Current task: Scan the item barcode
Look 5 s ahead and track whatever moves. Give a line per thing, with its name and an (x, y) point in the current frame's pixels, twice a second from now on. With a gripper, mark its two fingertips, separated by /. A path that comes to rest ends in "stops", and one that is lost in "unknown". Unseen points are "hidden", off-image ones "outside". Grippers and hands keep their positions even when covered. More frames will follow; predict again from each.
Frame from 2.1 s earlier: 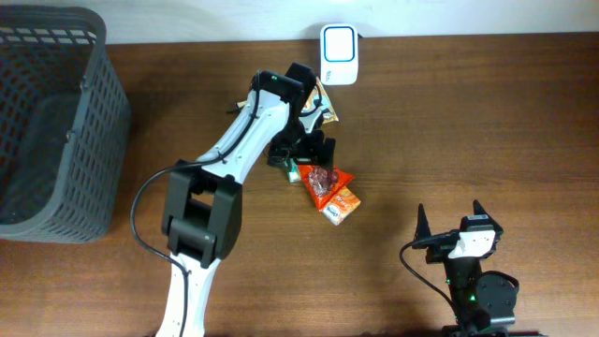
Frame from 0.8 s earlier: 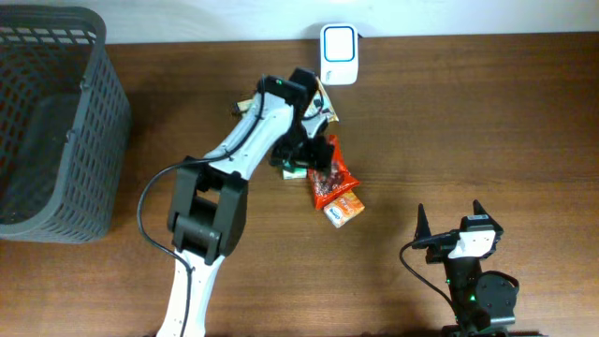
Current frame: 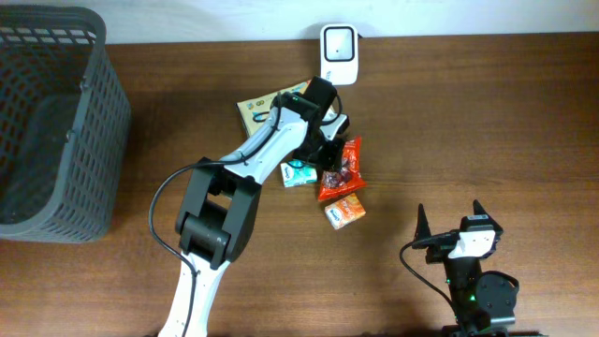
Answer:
red snack bag: (341, 170) (307, 137) (312, 146) (333, 165) (336, 172) stops
teal tissue pack: (299, 173) (289, 170) (282, 175) (273, 181) (270, 183) (270, 183) (270, 183) (270, 183) (272, 183) (271, 183) (260, 181)
orange tissue pack: (344, 211) (343, 215) (345, 218) (347, 222) stops
robot's left gripper: (330, 167)/(338, 169) (304, 135)/(304, 135) (295, 117)/(295, 117) (320, 154)/(330, 162) (316, 134)/(327, 138) (296, 128)/(316, 132) (246, 137)/(294, 147) (238, 190)/(281, 190) (257, 189)/(280, 187) (259, 183)/(268, 182) (238, 166)/(238, 166)

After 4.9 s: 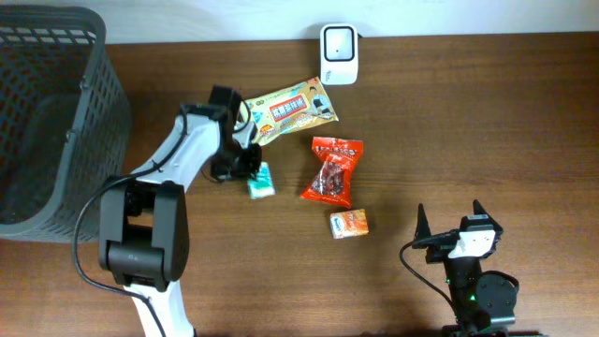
teal tissue pack: (260, 181) hidden hidden (245, 176) (239, 175) (232, 174) (232, 174) (232, 174) (230, 176) (221, 179) (218, 178)
robot's left gripper: (251, 178)/(251, 178) (223, 149)/(223, 149) (241, 161)/(247, 164) (259, 163)/(272, 168) (216, 135)/(247, 140) (211, 170)/(242, 174) (242, 173)/(245, 173) (243, 170)/(243, 170) (247, 177)/(247, 177) (249, 186)/(249, 186) (195, 157)/(205, 155)

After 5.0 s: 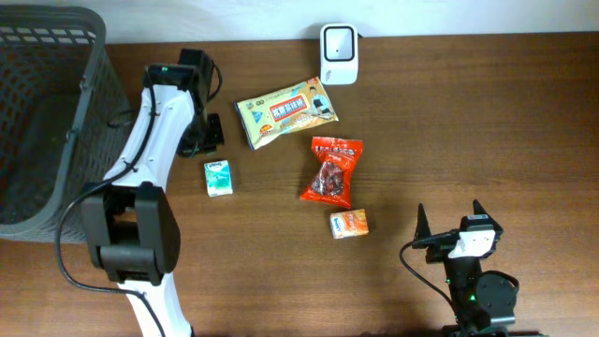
teal tissue pack: (218, 178) (224, 178) (225, 170) (226, 166) (227, 166) (229, 164) hidden hidden (258, 152) (269, 160) (279, 170)
robot's left gripper: (195, 157)/(205, 155) (199, 190)/(217, 186) (215, 178)/(215, 178) (216, 141)/(224, 142) (195, 162)/(211, 160) (220, 168)/(228, 167) (223, 160)/(223, 160) (238, 114)/(238, 114) (255, 145)/(255, 145) (261, 164)/(261, 164) (281, 175)/(281, 175)

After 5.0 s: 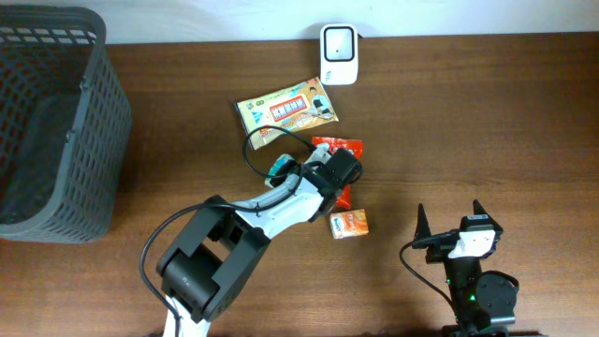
robot's left gripper: (281, 175)/(281, 175) (290, 164)/(298, 170) (237, 154)/(245, 156) (267, 171)/(268, 171) (253, 167)/(253, 167) (253, 168)/(253, 168) (273, 165)/(273, 165) (257, 162)/(257, 162) (249, 168)/(249, 168) (223, 130)/(267, 133) (223, 131)/(267, 133)
robot's right gripper: (424, 205)/(475, 202) (424, 205)/(475, 202) (424, 205)/(475, 202) (424, 205)/(475, 202) (424, 205)/(475, 202) (424, 205)/(475, 202) (424, 205)/(475, 202) (424, 205)/(475, 202) (424, 205)/(475, 202) (409, 209)/(458, 198) (371, 255)/(406, 210)

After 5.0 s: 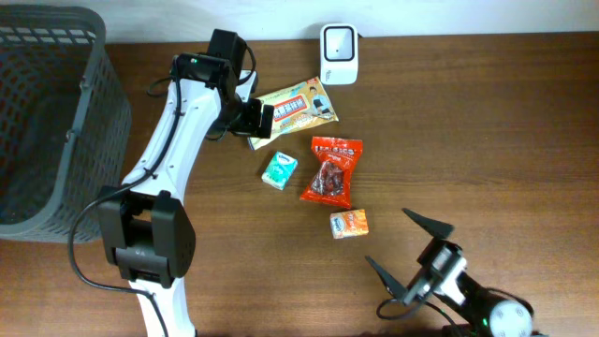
red snack bag: (333, 171) (333, 171) (333, 171) (333, 171) (333, 171) (343, 163) (353, 155) stops
robot's left gripper: (223, 131)/(267, 133) (223, 130)/(267, 133) (223, 130)/(267, 133) (196, 130)/(241, 127) (188, 130)/(233, 125) stops
robot's right gripper: (371, 255)/(406, 210) (394, 206)/(436, 175) (341, 152)/(354, 146) (280, 178)/(304, 197) (277, 173)/(294, 191) (289, 171)/(308, 190) (281, 170)/(306, 186) (272, 177)/(289, 187) (285, 183)/(285, 183) (330, 171)/(331, 171) (339, 173)/(340, 173)

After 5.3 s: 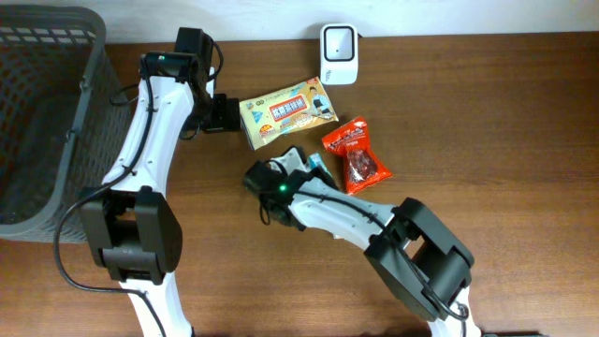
red snack bag: (357, 156) (357, 156) (357, 156) (357, 156) (357, 156) (357, 156) (357, 156) (357, 156) (357, 156) (360, 163) (361, 168)
robot's left gripper: (187, 133)/(232, 128) (187, 133)/(232, 128) (226, 138)/(237, 137) (316, 167)/(316, 167) (317, 178)/(317, 178) (302, 176)/(302, 176) (309, 172)/(309, 172) (270, 167)/(306, 163) (223, 184)/(262, 177) stops
robot's right gripper: (328, 180)/(329, 179) (320, 190)/(330, 182) (333, 145)/(343, 143) (392, 125)/(414, 130) (392, 125)/(413, 131) (392, 130)/(414, 136) (385, 127)/(421, 137) (345, 142)/(381, 143) (331, 141)/(363, 138) (350, 147)/(350, 147) (335, 126)/(349, 124)

